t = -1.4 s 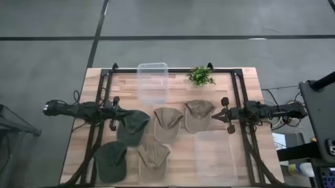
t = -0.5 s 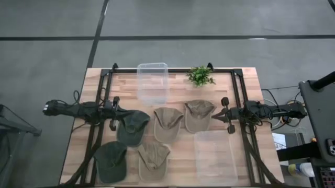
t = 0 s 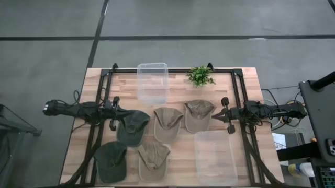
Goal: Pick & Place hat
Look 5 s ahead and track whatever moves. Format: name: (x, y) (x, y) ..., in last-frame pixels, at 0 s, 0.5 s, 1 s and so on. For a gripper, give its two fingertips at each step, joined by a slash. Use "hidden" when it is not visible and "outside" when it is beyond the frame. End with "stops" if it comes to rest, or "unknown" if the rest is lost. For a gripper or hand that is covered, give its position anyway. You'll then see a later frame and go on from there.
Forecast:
tan baseball cap: (199, 116) (199, 116) (199, 116) (199, 116) (199, 116) (199, 116) (199, 116) (198, 116) (197, 118) (196, 107) (201, 102)
robot's right gripper: (211, 117)/(211, 117) (211, 117)/(211, 117) (214, 111)/(214, 111) (206, 109)/(206, 107) (208, 117)/(214, 116) (212, 119)/(218, 117) (209, 118)/(214, 116) (205, 118)/(210, 117) (207, 114)/(207, 114) (208, 104)/(208, 104) (215, 100)/(215, 100)

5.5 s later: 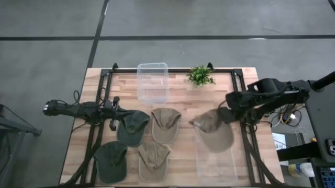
tan baseball cap: (214, 130) (219, 148) (214, 155) (211, 157) stops
robot's right gripper: (227, 124)/(227, 124) (232, 142)/(233, 142) (226, 149)/(226, 149) (223, 151)/(223, 151) (222, 151)/(224, 150) (217, 147)/(225, 145) (213, 133)/(220, 130) (202, 111)/(208, 105) (198, 106)/(204, 99) stops

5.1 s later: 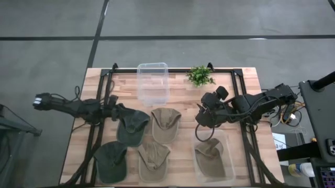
tan baseball cap: (165, 125) (165, 125) (165, 125) (165, 125) (165, 125) (165, 125) (169, 128) (164, 112) (158, 90) (151, 70) (150, 71)
robot's left gripper: (137, 113)/(137, 114) (148, 121)/(150, 123) (150, 127)/(153, 129) (149, 127)/(152, 130) (150, 127)/(154, 130) (152, 127)/(155, 129) (156, 129)/(156, 129) (158, 126)/(158, 127) (150, 106)/(150, 106) (139, 77)/(139, 77) (141, 76)/(141, 76)

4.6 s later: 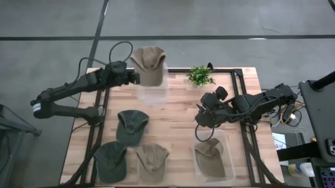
tan baseball cap: (149, 66) (150, 72) (152, 79) (153, 85) stops
robot's left gripper: (138, 74)/(138, 74) (142, 78)/(142, 78) (140, 82)/(140, 82) (138, 84)/(142, 84) (140, 85)/(145, 86) (143, 95)/(146, 98) (139, 123)/(142, 126) (134, 149)/(138, 152) (133, 165)/(137, 168) (136, 164)/(140, 167) (139, 161)/(141, 163)
robot's right gripper: (197, 104)/(202, 98) (197, 105)/(202, 98) (197, 105)/(203, 98) (197, 105)/(202, 98) (197, 107)/(202, 100) (194, 111)/(198, 104) stops

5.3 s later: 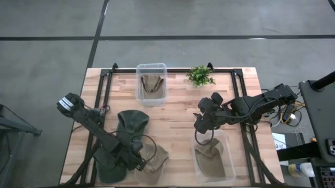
tan baseball cap: (151, 164) (154, 147) (152, 116) (152, 100) (153, 92) (156, 95) (153, 90) (148, 72) (148, 72) (152, 80) (152, 83)
robot's left gripper: (140, 162)/(140, 162) (141, 145)/(141, 146) (141, 119)/(141, 119) (142, 105)/(142, 105) (144, 98)/(144, 98) (147, 100)/(147, 100) (144, 97)/(144, 97) (138, 75)/(138, 75) (137, 73)/(137, 73) (140, 80)/(141, 81) (139, 80)/(143, 80)
robot's right gripper: (194, 113)/(198, 106) (193, 111)/(197, 104) (188, 112)/(193, 104) (180, 120)/(182, 111) (175, 116)/(177, 106) (173, 113)/(176, 103) (179, 109)/(182, 99) (180, 110)/(183, 100) (181, 113)/(184, 103) stops

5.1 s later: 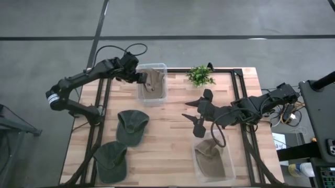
tan baseball cap: (210, 158) (210, 158) (210, 158) (210, 158) (210, 158) (210, 159) (210, 161) (204, 159) (183, 121) (158, 88) (153, 83)
clear plastic bin: (214, 158) (214, 158) (214, 158) (214, 158) (214, 158) (214, 158) (214, 162) (206, 163) (203, 161) stops
robot's left gripper: (138, 80)/(143, 80) (137, 75)/(142, 77) (138, 74)/(140, 77) (140, 75)/(143, 79) (141, 76)/(144, 79) (141, 76)/(144, 79) (141, 76)/(144, 79) (141, 76)/(144, 79) (141, 76)/(144, 79) (137, 69)/(139, 73) (130, 66)/(131, 71)
robot's right gripper: (182, 114)/(185, 104) (191, 126)/(194, 118) (206, 141)/(211, 137) (212, 161)/(219, 155) (218, 162)/(225, 156) (220, 159)/(223, 156) (222, 155)/(222, 155) (215, 150)/(215, 150) (198, 119)/(198, 119) (173, 89)/(173, 89) (162, 75)/(162, 75)

